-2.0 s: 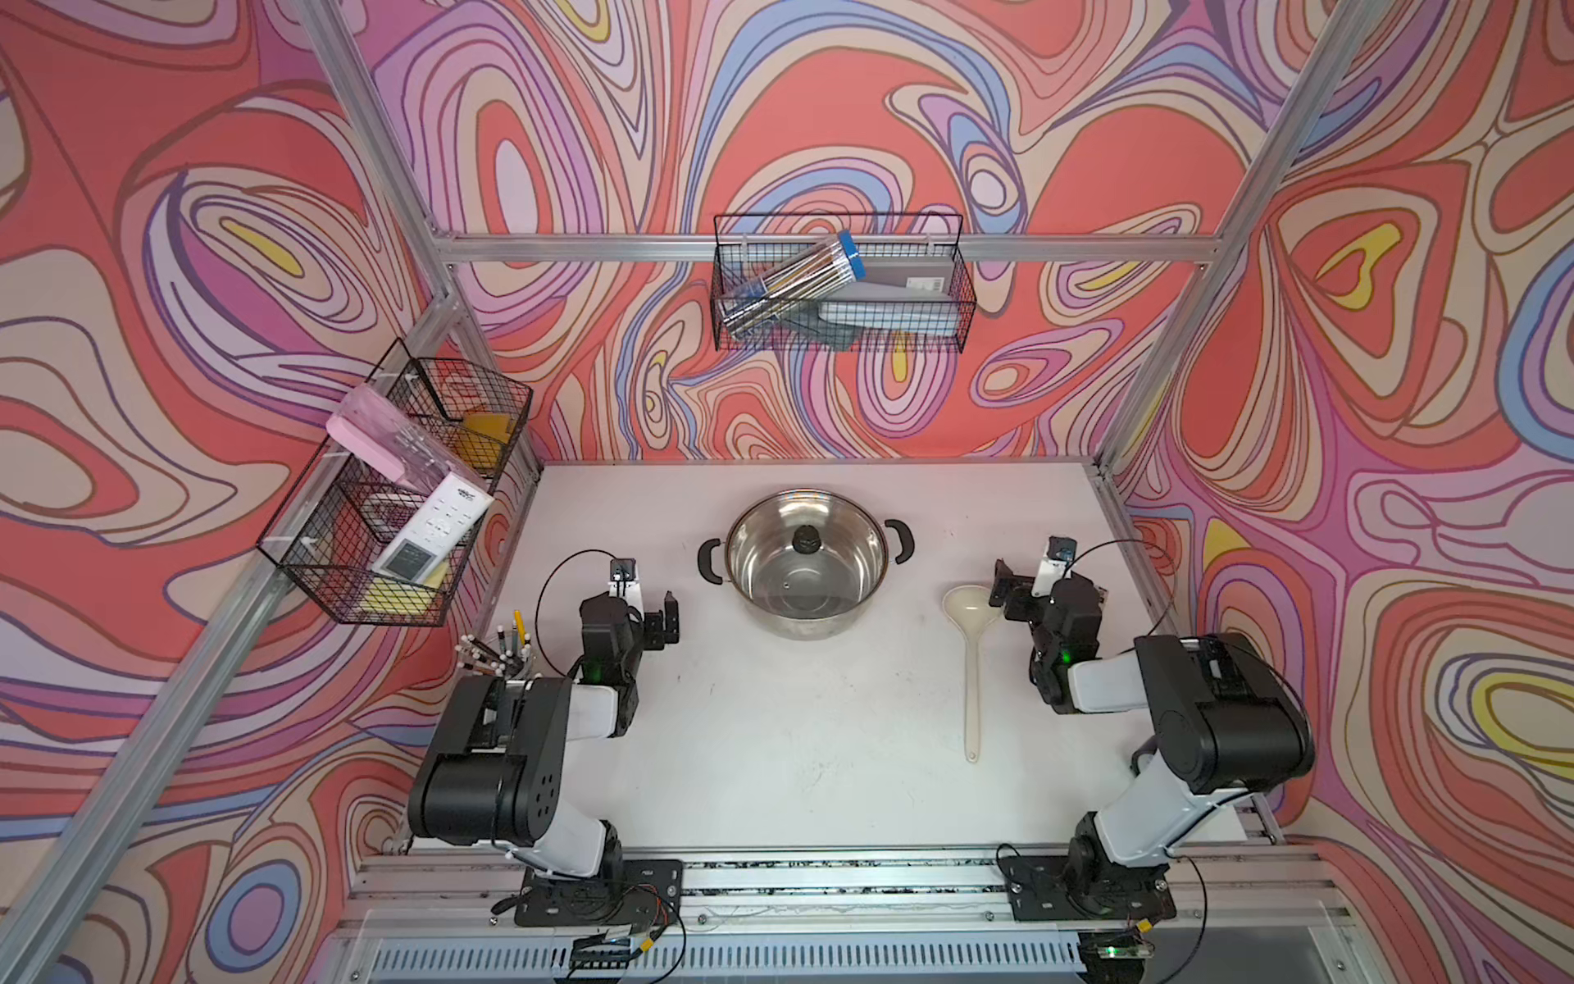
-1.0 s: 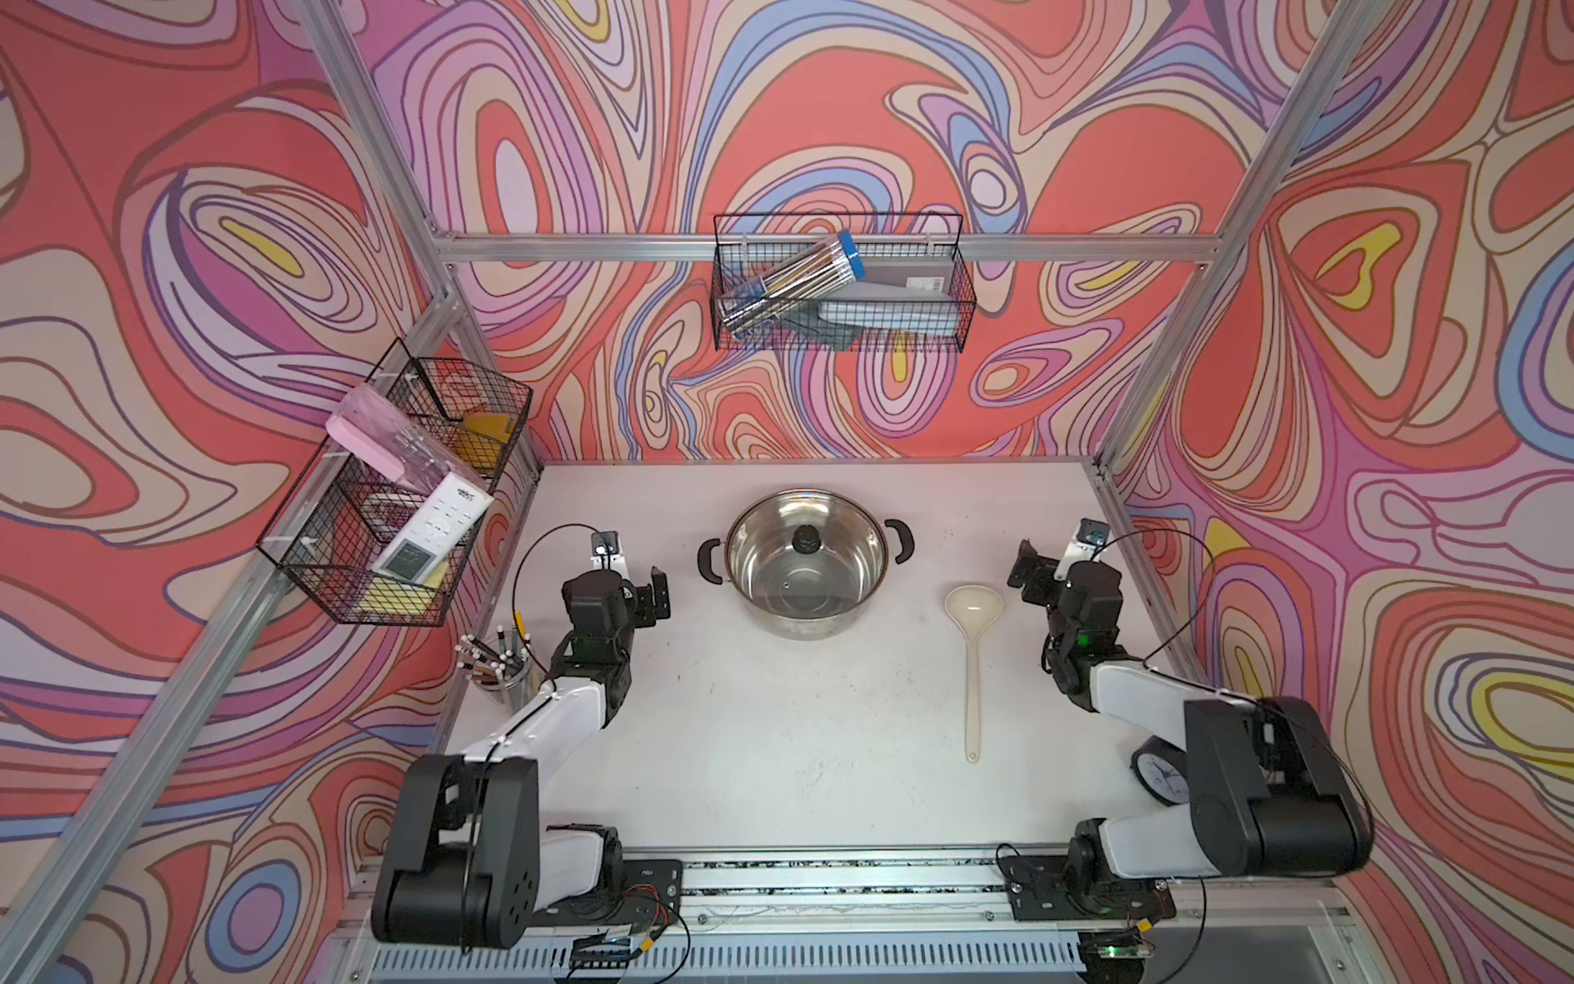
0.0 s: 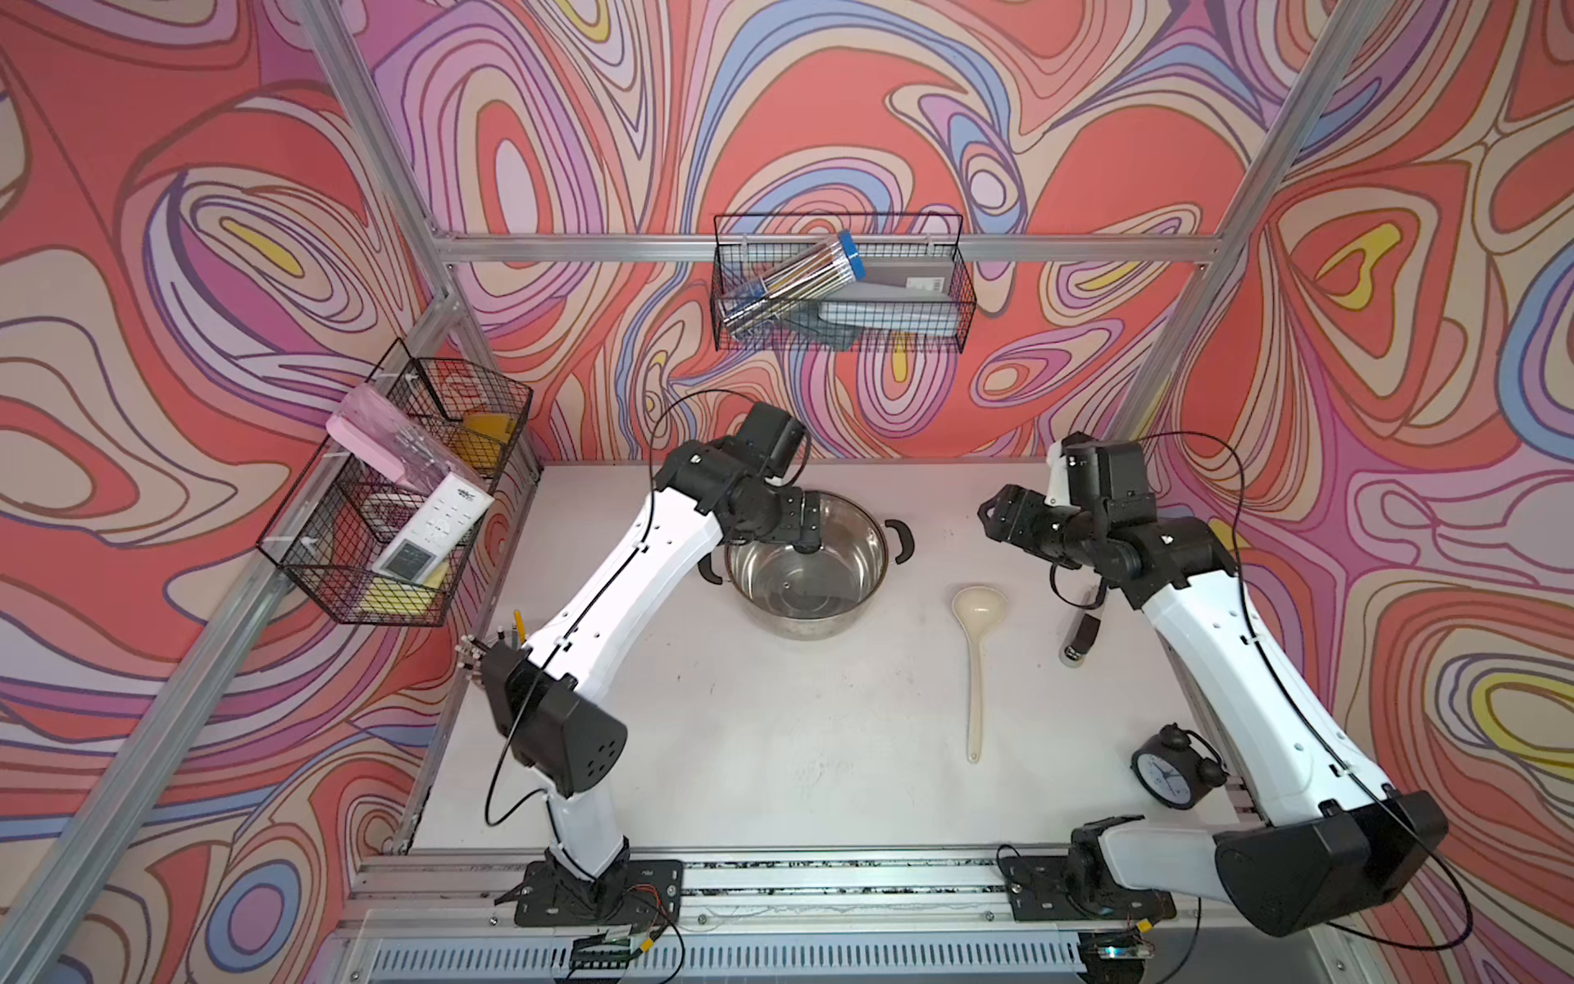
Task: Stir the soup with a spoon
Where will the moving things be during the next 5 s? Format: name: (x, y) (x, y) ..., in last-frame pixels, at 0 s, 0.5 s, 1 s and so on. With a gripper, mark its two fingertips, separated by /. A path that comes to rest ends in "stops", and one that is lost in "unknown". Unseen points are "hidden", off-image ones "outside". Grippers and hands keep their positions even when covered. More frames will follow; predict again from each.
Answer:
glass pot lid with black knob: (807, 551) (807, 551) (807, 551) (807, 551) (807, 546) (713, 498) (642, 508) (638, 533) (643, 561) stops
robot's left gripper: (742, 526)/(808, 526) (781, 533)/(828, 541) (792, 540)/(829, 547) (798, 539)/(822, 542) (797, 529)/(818, 532) (699, 476)/(722, 473) (620, 493)/(641, 487) (623, 518)/(643, 513) (627, 547)/(646, 542) (627, 566)/(665, 554) (618, 516)/(671, 496)
robot's right gripper: (984, 510)/(1031, 530) (982, 527)/(1030, 546) (973, 530)/(1021, 549) (968, 526)/(1016, 545) (968, 527)/(1017, 545) (958, 526)/(1006, 544) (949, 514)/(996, 532) (942, 515)/(990, 533) (938, 526)/(984, 546) (945, 555)/(992, 579) (957, 594)/(1002, 617)

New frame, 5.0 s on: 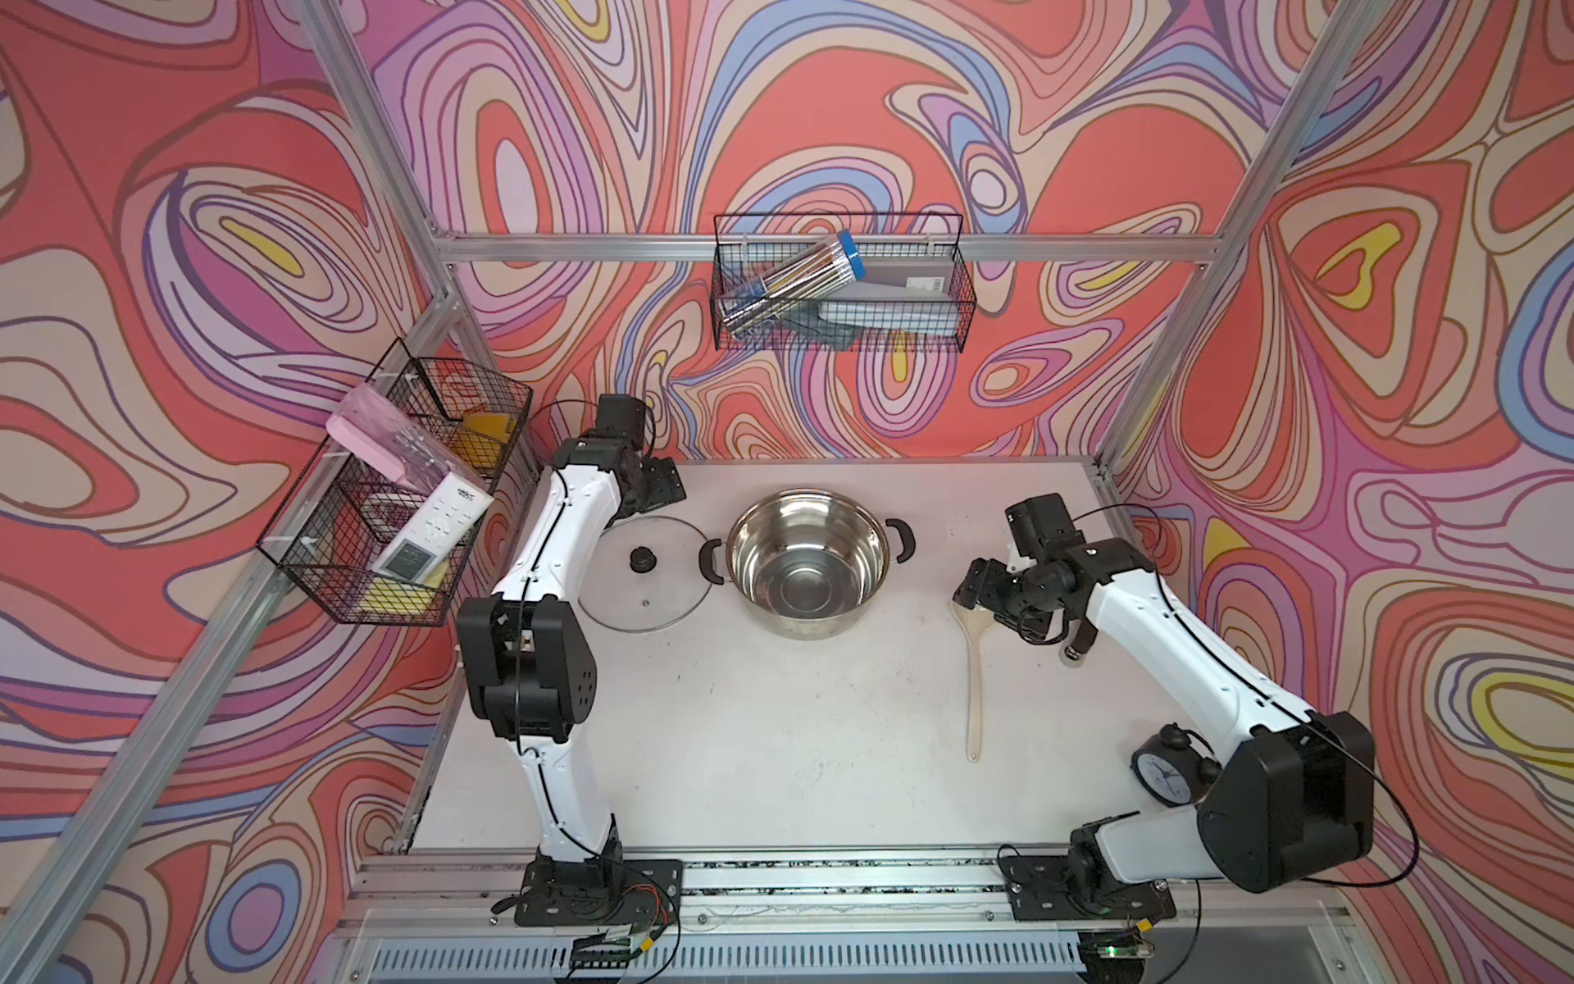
cream long-handled spoon: (974, 654) (974, 654) (974, 654) (972, 652) (969, 620) (972, 515) (952, 406) (934, 391) (933, 397) (909, 422) (865, 469)
robot's left gripper: (619, 512)/(673, 492) (646, 523)/(705, 502) (681, 554)/(735, 531) (685, 551)/(737, 526) (702, 540)/(749, 512) (749, 519)/(776, 482) (836, 515)/(855, 484) (862, 476)/(868, 455) (876, 477)/(879, 463) (881, 474)/(881, 471) (844, 510)/(846, 507)
robot's right gripper: (957, 598)/(1003, 621) (968, 663)/(999, 679) (964, 680)/(985, 690) (960, 685)/(977, 693) (963, 677)/(967, 680) (954, 533)/(958, 536) (912, 425)/(913, 430) (900, 417)/(899, 422) (900, 420)/(899, 425) (901, 422)/(900, 427) (897, 446)/(914, 487)

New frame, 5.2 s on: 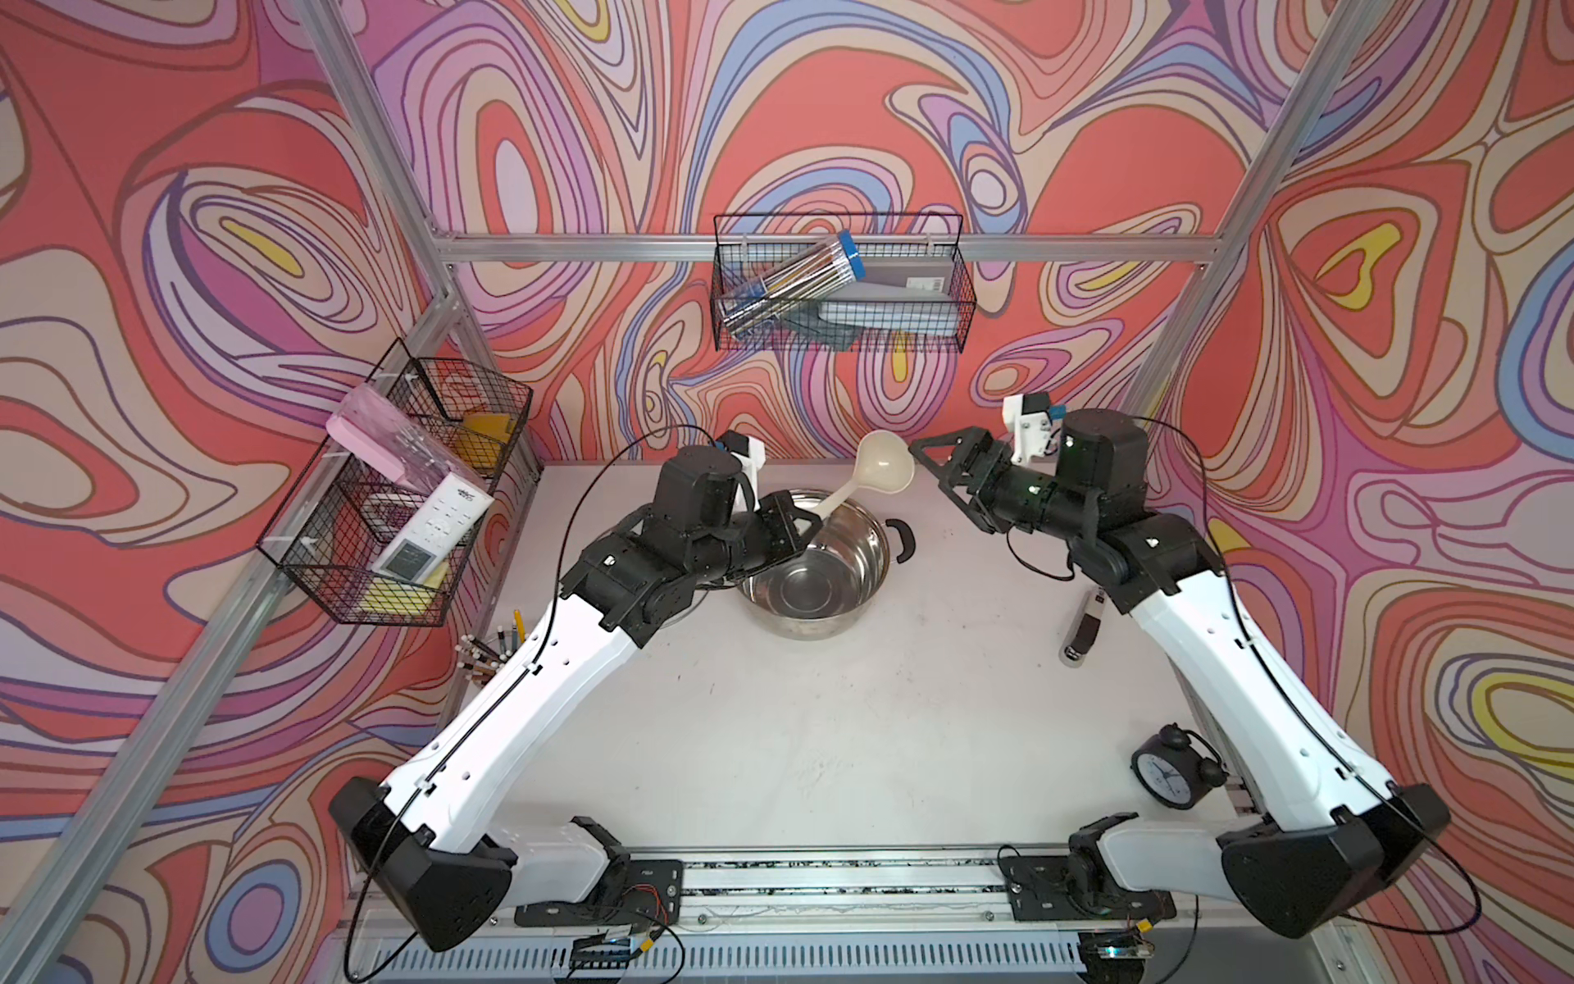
cream long-handled spoon: (851, 485) (781, 532) (798, 534) (828, 559) (809, 580) (782, 575) (789, 546) (810, 551) (807, 581) (793, 568) (784, 546)
robot's left gripper: (816, 524)/(820, 523) (758, 556)/(762, 557) (773, 551)/(777, 552) (813, 565)/(817, 566) (791, 594)/(795, 595) (751, 598)/(755, 599) (764, 552)/(768, 553) (807, 570)/(812, 571) (784, 596)/(788, 597) (750, 591)/(754, 593) (773, 557)/(777, 559)
robot's right gripper: (914, 447)/(940, 483) (943, 506)/(996, 519) (950, 529)/(1003, 541) (937, 545)/(996, 556) (891, 580)/(944, 582) (859, 597)/(912, 593) (861, 591)/(916, 586) (868, 586)/(925, 583) (866, 591)/(923, 588) stops

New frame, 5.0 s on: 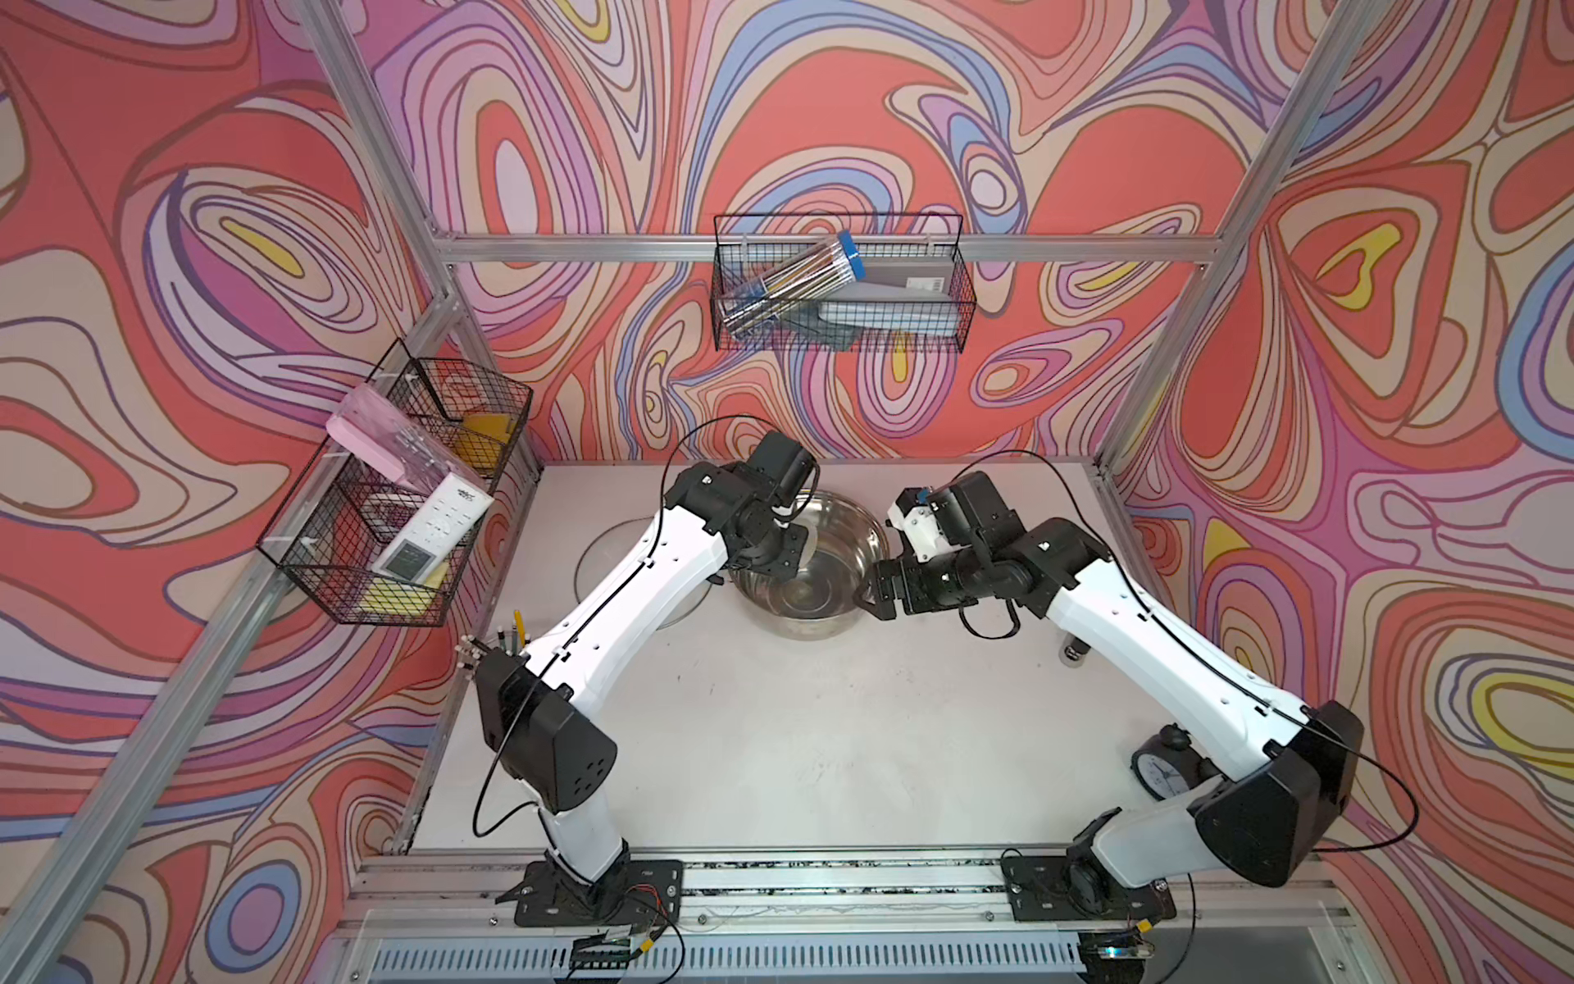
cream long-handled spoon: (784, 546) (825, 570) (792, 593) (789, 568) (813, 553) (813, 569) (789, 576) (786, 552) (812, 552) (810, 582) (768, 578)
robot's left gripper: (773, 557)/(777, 559) (806, 589)/(810, 590) (769, 608)/(773, 609) (751, 580)/(756, 581) (789, 562)/(793, 563) (805, 585)/(809, 585) (765, 595)/(769, 597) (762, 565)/(766, 566) (803, 557)/(807, 558) (786, 595)/(790, 596) (745, 593)/(749, 594)

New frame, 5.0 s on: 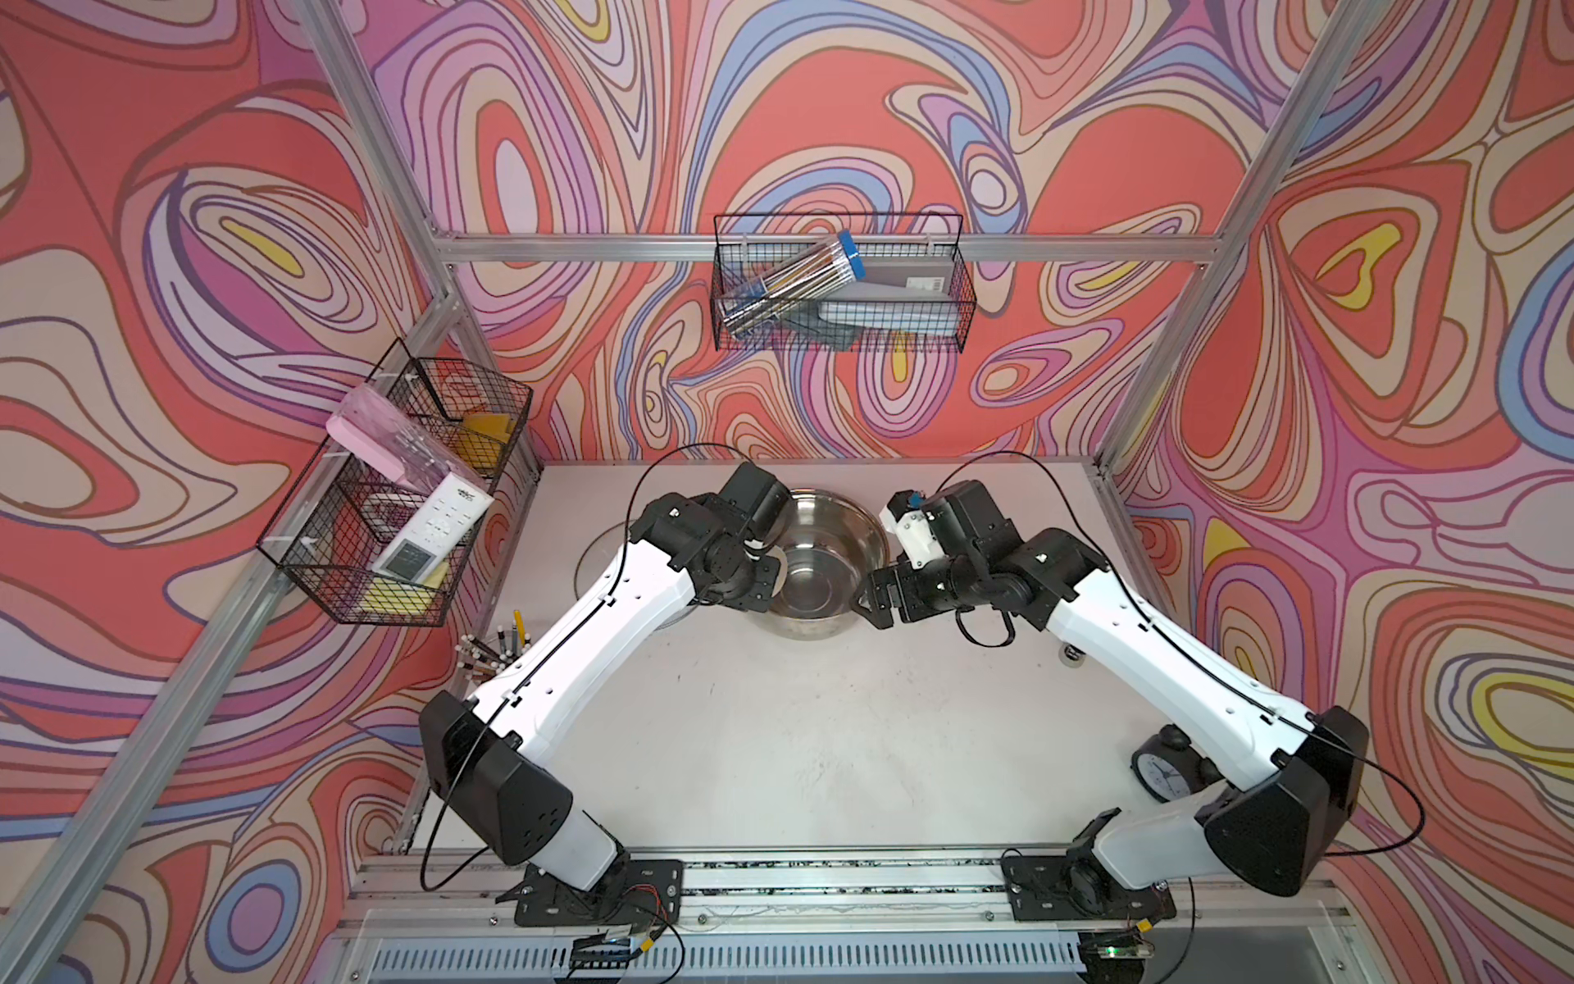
cream long-handled spoon: (765, 578) (784, 549) (824, 564) (799, 582) (797, 555) (820, 552) (819, 573) (786, 578) (782, 550) (808, 554) (808, 576)
robot's left gripper: (743, 589)/(747, 590) (773, 555)/(777, 556) (809, 574)/(813, 575) (778, 604)/(782, 605) (767, 562)/(771, 563) (808, 558)/(812, 560) (799, 589)/(803, 590) (758, 598)/(763, 599) (756, 554)/(760, 555) (805, 549)/(809, 549) (790, 588)/(794, 589)

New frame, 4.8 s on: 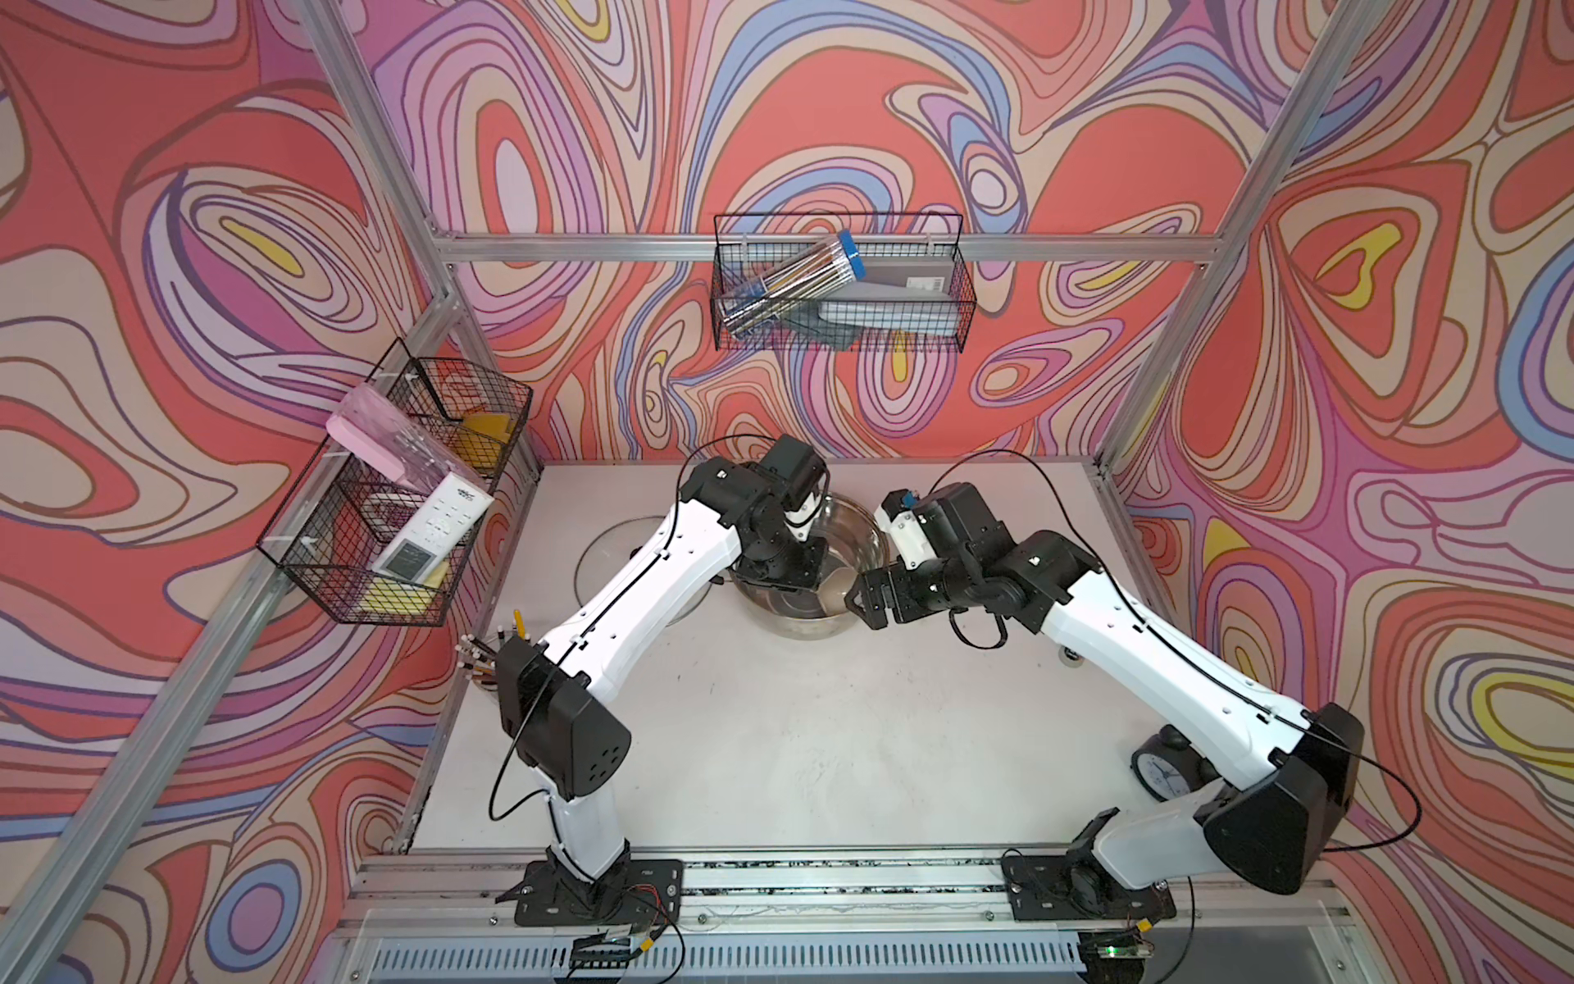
cream long-handled spoon: (824, 573) (775, 581) (788, 546) (826, 551) (797, 579) (774, 548) (809, 543) (816, 567) (778, 567) (797, 553) (834, 549)
robot's left gripper: (805, 588)/(808, 589) (757, 586)/(761, 586) (768, 548)/(772, 549) (811, 555)/(815, 556) (777, 588)/(782, 589) (754, 555)/(758, 556) (797, 539)/(801, 540) (799, 583)/(803, 584) (755, 581)/(760, 583) (769, 542)/(773, 543) (815, 558)/(819, 559)

